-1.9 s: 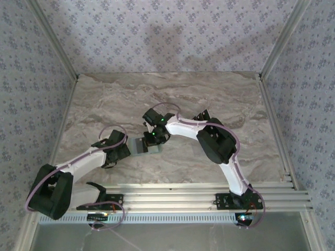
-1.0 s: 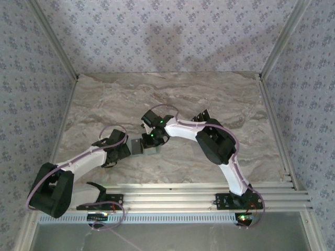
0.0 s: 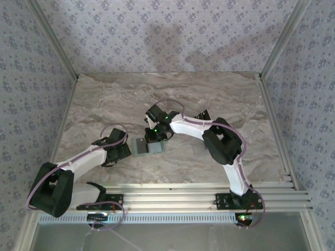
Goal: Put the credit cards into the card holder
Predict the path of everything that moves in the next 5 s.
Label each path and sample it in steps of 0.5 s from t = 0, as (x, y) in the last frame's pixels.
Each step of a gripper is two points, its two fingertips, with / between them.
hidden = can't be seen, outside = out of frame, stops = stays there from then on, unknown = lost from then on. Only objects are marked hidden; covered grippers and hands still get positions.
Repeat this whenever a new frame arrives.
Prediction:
robot's left gripper: (108, 159)/(125, 152) (108, 159)/(125, 152) (109, 158)/(126, 152) (109, 158)/(126, 151) (112, 147)/(129, 140) (121, 147)/(138, 141) (128, 149)/(146, 146) stops
robot's right gripper: (148, 142)/(149, 142) (145, 145)/(146, 144) (144, 146)/(144, 146) (142, 146)/(143, 146) (146, 135)/(151, 134) (151, 141)/(157, 140) (151, 143)/(157, 142) (152, 142)/(158, 141) (151, 143)/(157, 141) (149, 144)/(155, 143) (148, 145)/(154, 144)

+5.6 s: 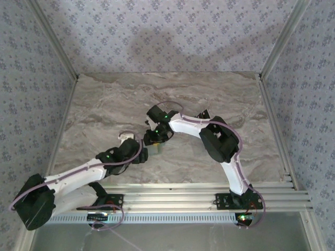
robot's right gripper: (147, 145)/(153, 144) (145, 145)/(151, 144) (145, 145)/(151, 144) (149, 141)/(155, 141) (147, 143)/(154, 143) (147, 144)/(154, 144) (148, 145)/(155, 145) (146, 143)/(154, 145) (142, 140)/(150, 142) (140, 141)/(148, 142) (143, 139)/(152, 140)

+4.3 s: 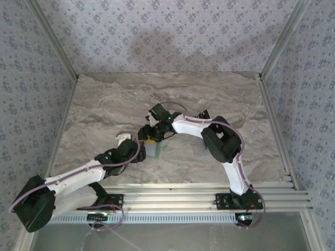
robot's right gripper: (140, 139)/(147, 141) (142, 140)/(150, 141) (145, 141)/(154, 142) (141, 142)/(150, 143) (140, 142)/(148, 143) (141, 141)/(149, 142) (145, 140)/(153, 142) (143, 145)/(151, 147) (144, 146)/(152, 148) (144, 146)/(153, 148) (145, 143)/(154, 147)

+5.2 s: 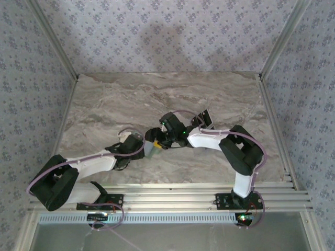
robot's left gripper: (122, 151)/(139, 149) (121, 151)/(138, 148) (121, 151)/(139, 148) (121, 148)/(139, 145) (109, 147)/(126, 140) (112, 148)/(129, 143) (114, 148)/(131, 143) (113, 147)/(130, 141) (120, 146)/(137, 141) (123, 147)/(140, 143) (122, 146)/(139, 143)
robot's right gripper: (145, 139)/(154, 144) (142, 139)/(150, 145) (143, 142)/(150, 149) (144, 139)/(151, 147) (146, 132)/(153, 139) (147, 133)/(156, 138) (142, 134)/(152, 137) (140, 133)/(149, 137) (139, 133)/(148, 137) (138, 132)/(147, 137) (141, 132)/(150, 137)

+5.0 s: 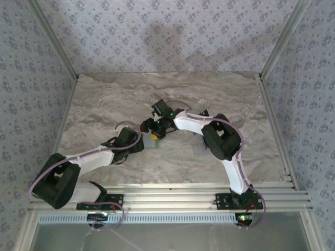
robot's left gripper: (122, 146)/(139, 143) (121, 147)/(138, 143) (117, 140)/(134, 133) (125, 140)/(140, 133) (128, 138)/(142, 132) (130, 133)/(145, 127) (146, 133)/(161, 128) (146, 135)/(161, 130) stops
robot's right gripper: (141, 132)/(150, 137) (147, 130)/(157, 134) (159, 129)/(169, 130) (164, 133)/(167, 133) (165, 134)/(166, 134) (165, 136)/(166, 136) (166, 135)/(166, 136) (167, 134)/(173, 136) (166, 145)/(166, 145) (155, 145)/(156, 145) (155, 144)/(155, 144)

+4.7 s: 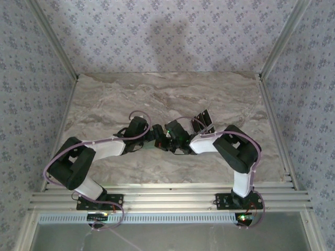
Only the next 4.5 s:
robot's left gripper: (146, 136)/(160, 130) (145, 136)/(159, 129) (137, 130)/(151, 121) (129, 141)/(146, 137) (127, 148)/(144, 145) stops
robot's right gripper: (155, 144)/(155, 145) (154, 143)/(154, 143) (156, 144)/(156, 145) (156, 144)/(157, 145) (156, 144)/(156, 145) (157, 143)/(157, 143) (160, 128)/(168, 129) (162, 135)/(169, 135) (160, 134)/(166, 134) (162, 136)/(165, 136)

